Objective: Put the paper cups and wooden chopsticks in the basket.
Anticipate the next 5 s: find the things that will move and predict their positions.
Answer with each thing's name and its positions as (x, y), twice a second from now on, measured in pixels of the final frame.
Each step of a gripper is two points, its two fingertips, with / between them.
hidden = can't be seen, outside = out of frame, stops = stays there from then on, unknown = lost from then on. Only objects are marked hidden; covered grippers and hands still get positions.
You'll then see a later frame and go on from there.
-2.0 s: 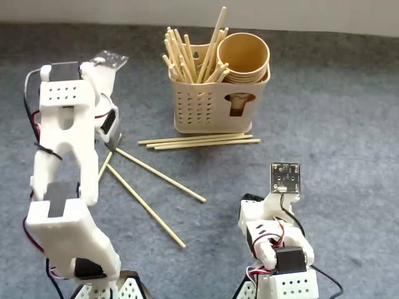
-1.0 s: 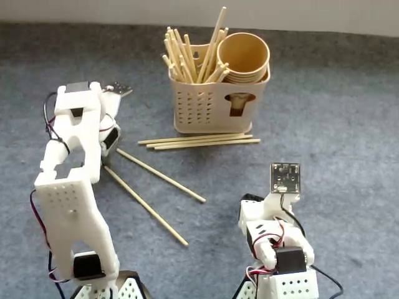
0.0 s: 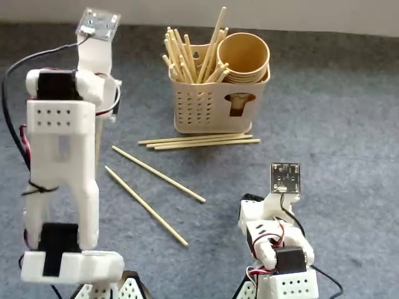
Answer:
wooden chopstick: (99, 121) (146, 66) (182, 50) (187, 69) (189, 76) stops
left gripper: (102, 107)/(95, 107) (141, 45)/(135, 45) (166, 8)/(159, 6) (182, 15)/(168, 9) (184, 48)/(162, 44) (142, 84)/(121, 81) (100, 120)/(80, 118) (76, 161)/(60, 164) (74, 189)/(60, 193) (77, 195)/(64, 199) (77, 195)/(64, 199)
right gripper: (243, 199)/(249, 196) (243, 199)/(249, 196) (243, 199)/(249, 196) (243, 199)/(249, 196) (243, 199)/(249, 196) (243, 199)/(249, 196) (243, 199)/(249, 196) (243, 199)/(249, 196) (254, 196)/(259, 193) (247, 187)/(253, 184) (207, 192)/(214, 186)

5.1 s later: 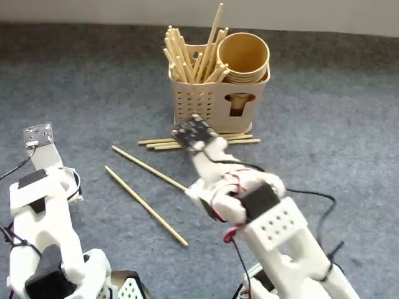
wooden chopstick: (159, 174) (159, 174) (159, 174) (160, 174) (163, 178) (155, 129) (155, 83) (194, 41) (204, 49) (200, 60) (194, 70)
right gripper: (197, 194)/(204, 187) (161, 191)/(173, 176) (156, 184)/(168, 169) (161, 179)/(165, 174) (161, 179)/(165, 175) (156, 142)/(162, 138) (157, 97)/(165, 93) (186, 19)/(193, 17) (198, 17)/(205, 17) (202, 32)/(213, 30) (205, 47)/(221, 42)

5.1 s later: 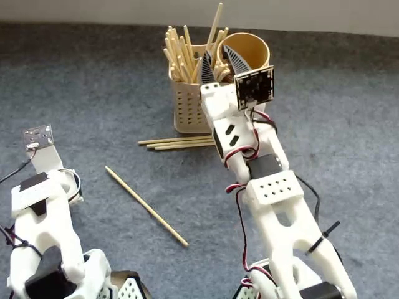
wooden chopstick: (147, 206) (147, 206) (147, 206) (147, 206) (146, 209) (156, 214) (170, 200) (171, 167) (174, 114) (184, 57) (200, 42)
left gripper: (77, 196)/(64, 200) (77, 196)/(64, 200) (72, 198)/(59, 202) (66, 200)/(54, 205) stops
right gripper: (206, 51)/(223, 45) (189, 86)/(206, 78) (150, 147)/(167, 137) (134, 197)/(148, 184) (144, 215)/(154, 201) (155, 217)/(162, 208) (166, 200)/(170, 195) (166, 166)/(171, 162) (169, 114)/(175, 111) (178, 51)/(186, 50) (195, 22)/(203, 21)

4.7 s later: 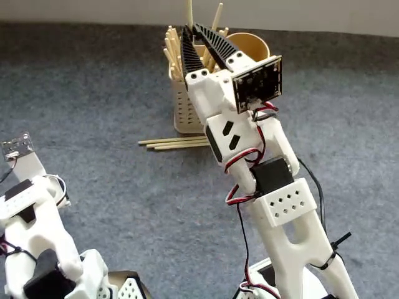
wooden chopstick: (192, 42) (207, 41) (207, 57) (194, 81) stops
wooden chopstick: (191, 138) (191, 138) (191, 138) (191, 138) (191, 138) (191, 138) (191, 138) (191, 138) (191, 138) (190, 140) (193, 160)
wooden chopstick: (199, 141) (199, 141) (199, 141) (199, 141) (199, 141) (199, 141) (199, 141) (199, 141) (199, 141) (199, 141) (201, 161)
wooden chopstick: (207, 144) (207, 144) (207, 144) (207, 144) (207, 144) (207, 144) (207, 144) (207, 144) (207, 144) (207, 144) (208, 164)
right gripper: (186, 27)/(194, 26) (203, 17)/(210, 17) (206, 35)/(215, 35) (207, 47)/(224, 41) (186, 87)/(205, 79) (156, 137)/(173, 126) (160, 161)/(173, 148) (167, 166)/(175, 150) (166, 161)/(173, 144) (167, 155)/(173, 140) (171, 165)/(175, 153)

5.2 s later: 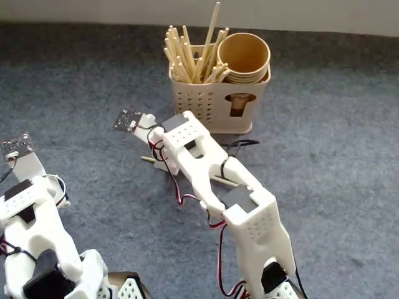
wooden chopstick: (195, 173) (196, 181) (199, 183) (194, 171) (180, 152) (180, 103) (198, 52) (214, 33) (215, 45) (212, 69) (202, 86)
wooden chopstick: (202, 174) (205, 180) (208, 185) stops
wooden chopstick: (209, 177) (211, 183) (211, 188) (204, 176) (188, 164) (188, 119) (194, 85) hidden (214, 65) (212, 82) (204, 93)
right gripper: (173, 171)/(176, 163) (176, 179)/(178, 173) (175, 174)/(178, 169) (171, 157)/(175, 152) (159, 126)/(166, 121) (162, 81)/(170, 78) (187, 29)/(197, 28) (207, 4)/(217, 4) (212, 14)/(221, 14) (211, 42)/(220, 41) (191, 64)/(209, 55)

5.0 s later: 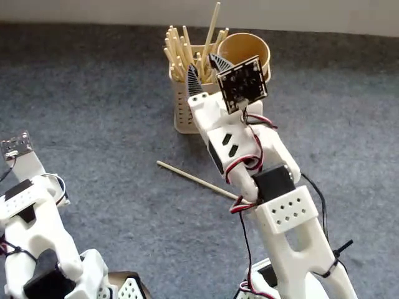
wooden chopstick: (208, 185) hidden hidden (208, 185) (208, 185) (204, 192) (198, 179) (192, 159) (184, 132) (176, 91) (173, 64)
right gripper: (191, 64)/(209, 55) (177, 105)/(195, 94) (163, 151)/(180, 141) (174, 180)/(186, 166) (182, 185)/(193, 169) (184, 182)/(189, 175) (179, 165)/(184, 160) (173, 144)/(178, 140) (168, 118)/(175, 114) (165, 80)/(173, 76) (163, 54)/(173, 50)

